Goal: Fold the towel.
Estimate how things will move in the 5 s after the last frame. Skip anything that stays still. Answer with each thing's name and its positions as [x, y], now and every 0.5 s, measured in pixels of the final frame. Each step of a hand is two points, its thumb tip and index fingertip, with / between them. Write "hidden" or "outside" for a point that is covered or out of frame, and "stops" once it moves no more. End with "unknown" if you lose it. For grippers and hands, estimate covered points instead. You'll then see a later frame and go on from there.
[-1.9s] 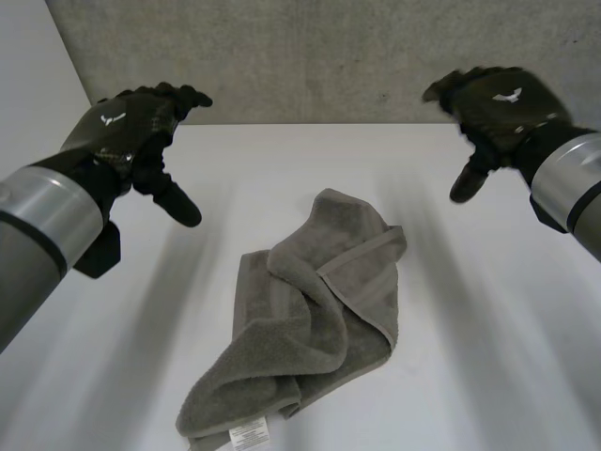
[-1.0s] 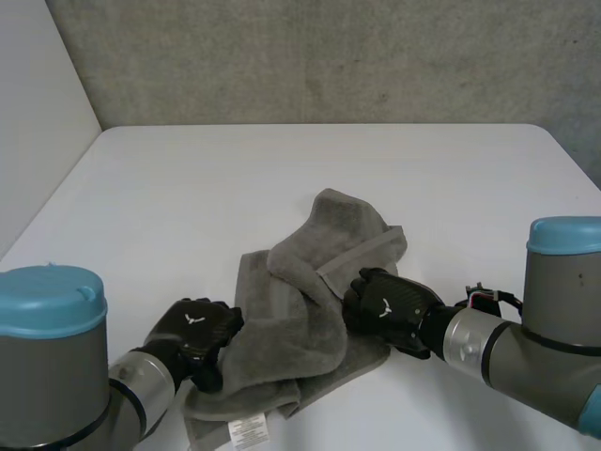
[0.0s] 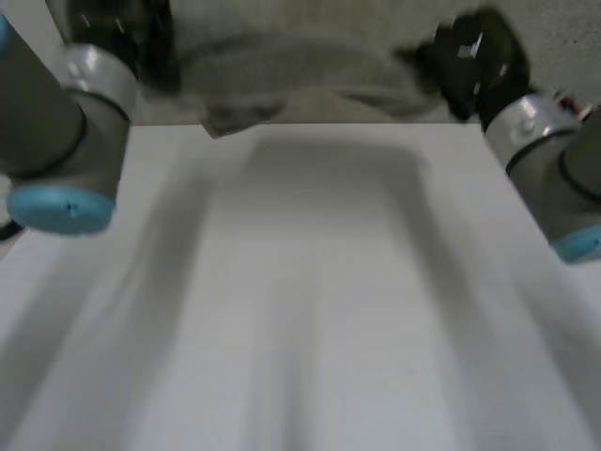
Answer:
gray towel: [277, 75] [291, 168] [300, 241] [301, 231] [303, 229] [305, 220] [311, 188] [327, 242] [299, 67] [299, 70] [308, 134]
left robot hand: [163, 86]/[169, 52] [173, 182]/[185, 144] [194, 269]/[209, 212] [188, 303]/[227, 235] [187, 330]/[228, 277] [179, 292]/[211, 255] [151, 205]/[179, 166] [167, 230]/[192, 197] [125, 56]/[145, 42] [126, 75]/[146, 57] [143, 156]/[164, 127]
right robot hand: [458, 114]/[419, 68] [458, 211]/[418, 167] [447, 280]/[408, 237] [459, 238]/[442, 200] [466, 234]/[453, 198] [476, 219]/[462, 183] [515, 150]/[496, 109] [498, 196]/[462, 160] [503, 54]/[482, 35] [498, 75]/[477, 55] [489, 152]/[461, 125]

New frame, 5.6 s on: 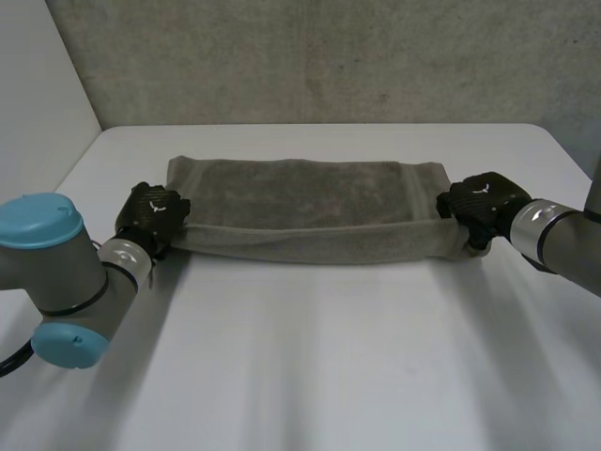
gray towel: [319, 210] [323, 215] [331, 226] [331, 225] [331, 219] [329, 214] [329, 212] [331, 250] [332, 260] [333, 254] [335, 237]
left robot hand: [163, 254]/[185, 212] [164, 257]/[187, 215] [165, 258]/[189, 215] [173, 232]/[196, 182] [167, 212]/[188, 170] [158, 209]/[177, 173] [158, 222]/[177, 186] [140, 308]/[173, 267] [142, 311]/[174, 270] [129, 294]/[161, 251] [107, 265]/[139, 218]
right robot hand: [477, 244]/[442, 208] [503, 246]/[470, 213] [502, 271]/[468, 222] [420, 314]/[398, 258] [378, 294]/[364, 249] [402, 274]/[393, 253] [471, 272]/[459, 244] [533, 300]/[503, 272] [525, 284]/[491, 254] [529, 258]/[495, 228] [541, 227]/[510, 197]

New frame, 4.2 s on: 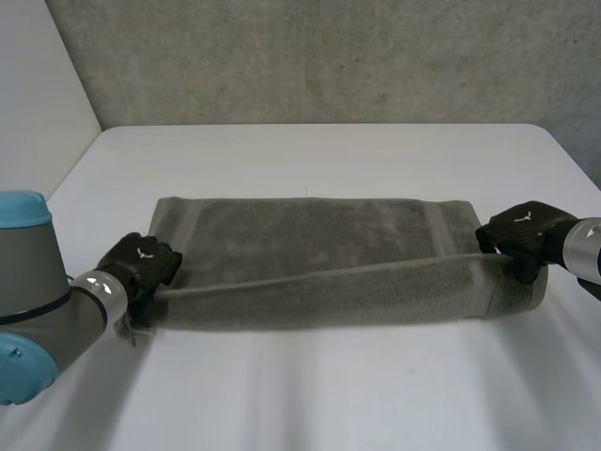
gray towel: [332, 264] [334, 247] [336, 231] [336, 230] [328, 236] [322, 240] [324, 240] [329, 239] [340, 240] [371, 246] [377, 249]
left robot hand: [143, 312]/[175, 271] [120, 282]/[152, 238] [98, 253]/[130, 205] [144, 226]/[168, 188] [168, 207]/[190, 163] [165, 217]/[184, 167] [164, 229]/[183, 177] [165, 229]/[187, 175] [168, 229]/[193, 171] [179, 226]/[209, 161] [170, 209]/[198, 133]
right robot hand: [522, 277]/[485, 246] [534, 246]/[501, 215] [545, 215]/[516, 185] [511, 200]/[488, 167] [501, 203]/[479, 147] [504, 251]/[475, 179] [509, 271]/[480, 210] [518, 258]/[497, 214] [534, 247]/[520, 216] [579, 245]/[565, 211] [486, 213]/[472, 182]

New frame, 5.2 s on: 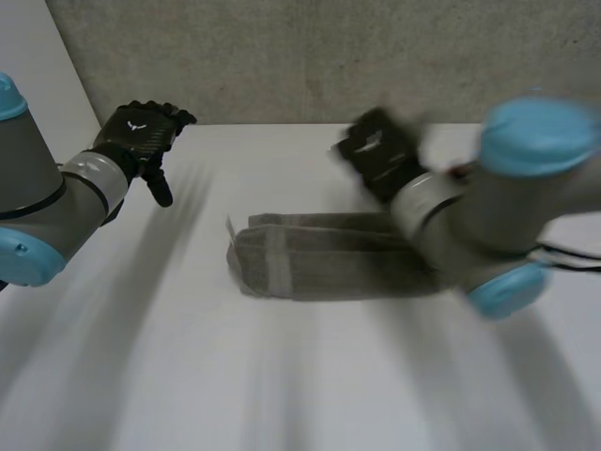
gray towel: [357, 246] [334, 256] [336, 256] [340, 256] [332, 259] [331, 261] [330, 258] [332, 258] [308, 259] [303, 262] [304, 264]
left robot hand: [166, 202]/[193, 120] [198, 219]/[230, 137] [255, 270]/[283, 190] [266, 287]/[289, 206] [246, 278]/[268, 195] [283, 282]/[310, 198] [269, 258]/[276, 180] [266, 252]/[275, 174] [206, 236]/[212, 151] [222, 225]/[227, 134] [245, 219]/[251, 127]
right robot hand: [372, 184]/[343, 151] [252, 290]/[228, 259] [377, 299]/[352, 241] [434, 275]/[413, 220] [402, 260]/[378, 218] [398, 278]/[372, 237] [418, 289]/[393, 248] [421, 286]/[396, 244] [298, 292]/[272, 255] [325, 273]/[298, 211] [368, 258]/[342, 175]

